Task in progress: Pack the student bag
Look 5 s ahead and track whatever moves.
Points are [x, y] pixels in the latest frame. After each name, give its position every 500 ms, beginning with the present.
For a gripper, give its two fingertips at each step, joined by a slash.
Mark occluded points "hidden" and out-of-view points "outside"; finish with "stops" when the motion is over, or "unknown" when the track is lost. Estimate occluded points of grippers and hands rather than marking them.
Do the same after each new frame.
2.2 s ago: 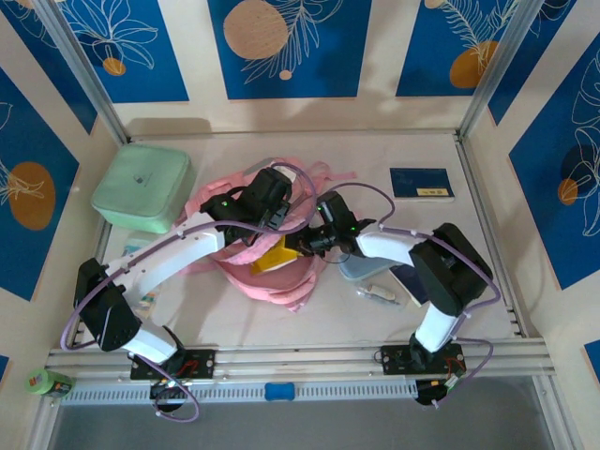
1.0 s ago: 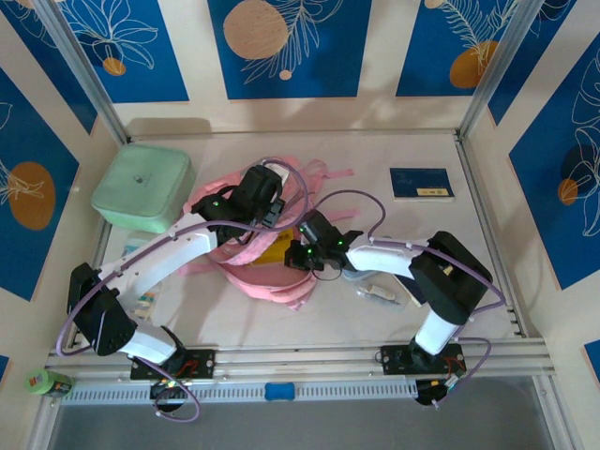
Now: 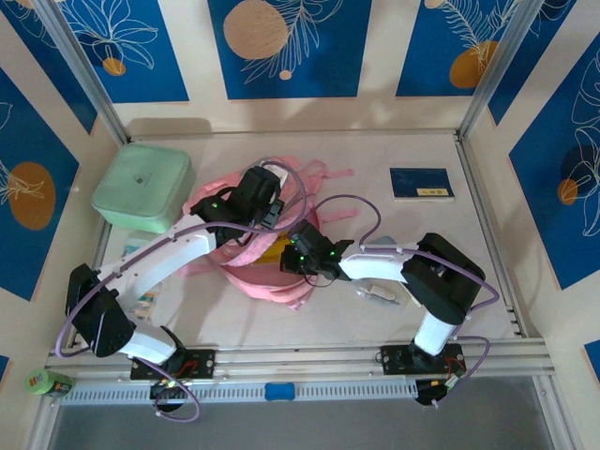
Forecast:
yellow book: [265, 236] [262, 228] [261, 226] [260, 224] [260, 222] hidden hidden hidden hidden hidden hidden
navy notebook with yellow label: [426, 273] [426, 273] [426, 273] [426, 273] [426, 273] [426, 273] [426, 273] [426, 273] [425, 272] [420, 267] [406, 258]
light blue pencil case: [369, 259] [369, 259] [369, 259] [369, 259] [369, 259] [369, 259] [369, 259] [369, 259] hidden hidden [345, 235]
robot's left gripper: [267, 198]/[267, 198] [266, 198]/[267, 198] [265, 197]/[266, 197] [265, 197]/[265, 197] [264, 196]/[265, 197] [272, 215]/[272, 215] [274, 234]/[281, 237] [311, 240]/[324, 244] [373, 273]/[385, 280] [396, 275]/[408, 282] [365, 252]/[380, 256]
robot's right gripper: [286, 260]/[286, 260] [290, 241]/[290, 241] [294, 229]/[295, 229] [288, 241]/[289, 241] [291, 228]/[291, 228] [324, 228]/[330, 229] [388, 229]/[409, 243] [442, 240]/[461, 271] [438, 252]/[453, 282] [430, 244]/[447, 272] [399, 220]/[421, 243]

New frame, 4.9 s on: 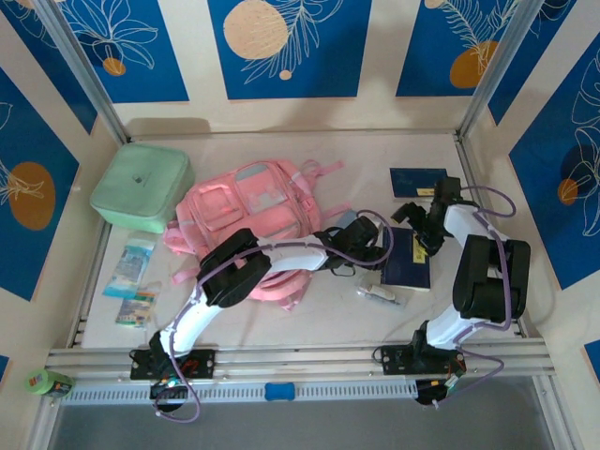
navy notebook with yellow label: [406, 258] [406, 259] [395, 259] [389, 258] [388, 257] [387, 254] [390, 243] [393, 233] [362, 218] [311, 217] [294, 205]
robot's left gripper: [368, 254]/[382, 258] [367, 253]/[382, 254] [367, 255]/[383, 255] [367, 255]/[380, 255] [366, 254]/[378, 254] [366, 254]/[378, 254] [366, 254]/[378, 254] [362, 245]/[378, 246] [308, 220]/[328, 219] [267, 224]/[287, 218] [283, 213]/[293, 208]
robot's right gripper: [399, 224]/[422, 246] [411, 234]/[432, 259] [397, 240]/[416, 263] [398, 247]/[415, 268] [397, 244]/[413, 263] [396, 243]/[404, 256] [401, 248]/[403, 251] [407, 242]/[408, 243] [380, 215]/[381, 216] [328, 212]/[328, 212] [314, 202]/[314, 203]

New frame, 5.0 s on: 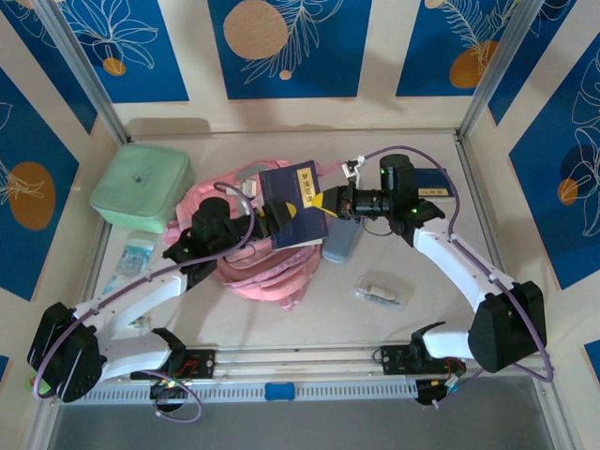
navy notebook with yellow label: [294, 205] [294, 203] [295, 201] [294, 201] [312, 204] [342, 212] [358, 217] [361, 221] [345, 227] [301, 238] [273, 234]
robot's left gripper: [283, 213]/[293, 208] [287, 208]/[289, 208] [290, 205]/[292, 204] [287, 206]/[288, 206] [274, 218]/[284, 216] [261, 241]/[279, 248] [276, 260]/[292, 272] [284, 263]/[286, 265] [278, 234]/[278, 234] [266, 204]/[267, 204] [263, 198]/[263, 198]
robot's right gripper: [314, 202]/[314, 203] [310, 202]/[316, 207] [301, 216]/[310, 225] [308, 216]/[310, 219] [325, 219]/[326, 220] [355, 226]/[356, 228] [369, 232]/[371, 233] [373, 235]/[374, 236] [368, 243]/[369, 244] [318, 262]/[319, 264] [276, 237]/[278, 239]

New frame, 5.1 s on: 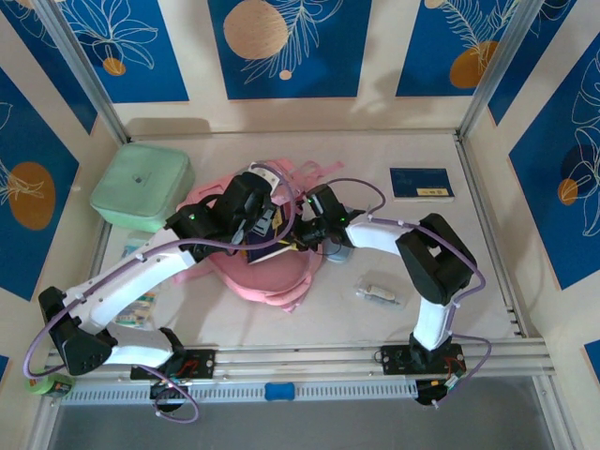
teal-blue notebook with yellow label: [422, 184] [422, 184] [422, 184] [422, 184] [422, 184] [422, 184] [422, 184] [423, 185] [427, 188] [428, 191] [428, 198]
robot's left gripper: [262, 197]/[262, 197] [259, 197]/[259, 197] [259, 198]/[260, 198] [262, 203]/[262, 203] [264, 229]/[280, 237] [262, 230]/[290, 237] [261, 224]/[294, 227] [265, 222]/[297, 224] [269, 224]/[300, 226] [272, 219]/[303, 221] [275, 219]/[306, 221]
robot's right gripper: [277, 238]/[283, 242] [296, 257]/[300, 258] [285, 247]/[285, 247] [292, 242]/[296, 243] [354, 218]/[376, 224] [376, 188]/[400, 192] [383, 186]/[405, 188] [386, 192]/[408, 195] [411, 211]/[431, 217] [403, 178]/[425, 187] [399, 190]/[421, 198]

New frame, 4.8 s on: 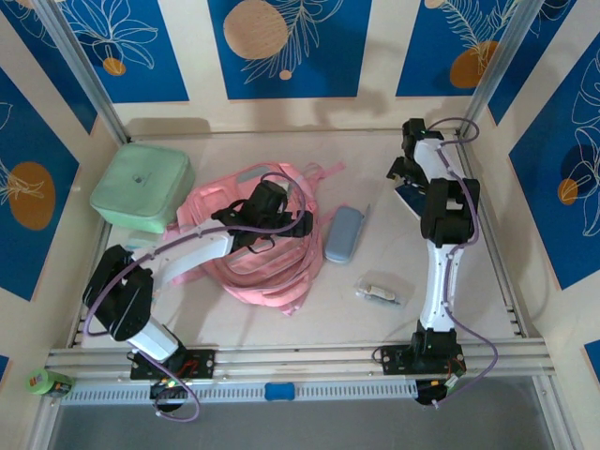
teal-blue notebook with yellow label: [428, 191] [427, 208] [427, 213] [411, 210] [395, 207] [379, 203] [357, 195] [340, 188] [336, 185] [333, 181] [331, 177]
robot's left gripper: [275, 218]/[306, 220] [275, 220]/[306, 222] [281, 223]/[311, 224] [291, 222]/[322, 224] [287, 222]/[318, 224] [285, 222]/[316, 224] [284, 222]/[315, 224] stops
robot's right gripper: [399, 182]/[421, 190] [402, 211]/[421, 219] [424, 203]/[446, 220] [424, 208]/[442, 222] [389, 209]/[405, 215] [391, 203]/[406, 214] [364, 193]/[379, 201] [354, 191]/[368, 199] [341, 186]/[351, 192] [339, 182]/[344, 186] [342, 179]/[343, 179]

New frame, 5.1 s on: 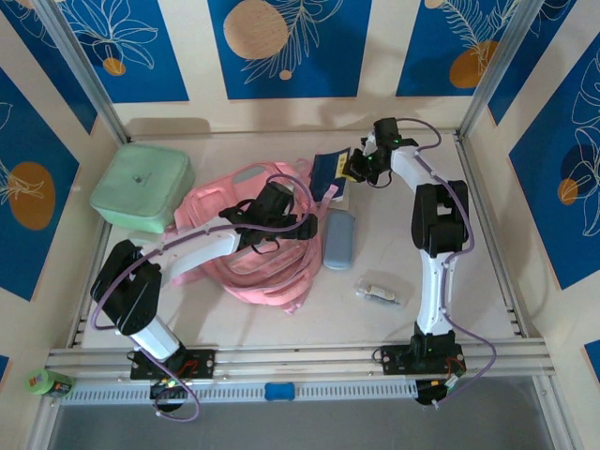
teal-blue notebook with yellow label: [330, 176] [332, 169] [317, 192] [308, 204] [305, 202] [312, 199] [313, 197] [314, 196] [318, 197] [326, 204] [334, 223]
robot's left gripper: [279, 223]/[310, 224] [269, 214]/[298, 211] [274, 210]/[290, 202] [293, 205]/[296, 203] [295, 204]/[296, 203] [302, 201]/[303, 199] [306, 196]/[307, 195] [303, 197]/[304, 196] [301, 199]/[302, 198] [282, 214]/[294, 209] [269, 247]/[288, 259]
robot's right gripper: [345, 175]/[345, 175] [359, 156]/[359, 156] [339, 201]/[339, 201] [326, 203]/[326, 203] [327, 204]/[337, 212] [327, 200]/[337, 214] [321, 189]/[327, 205] [329, 187]/[332, 200] [330, 200]/[331, 201] [337, 202]/[338, 203] [351, 227]/[351, 227]

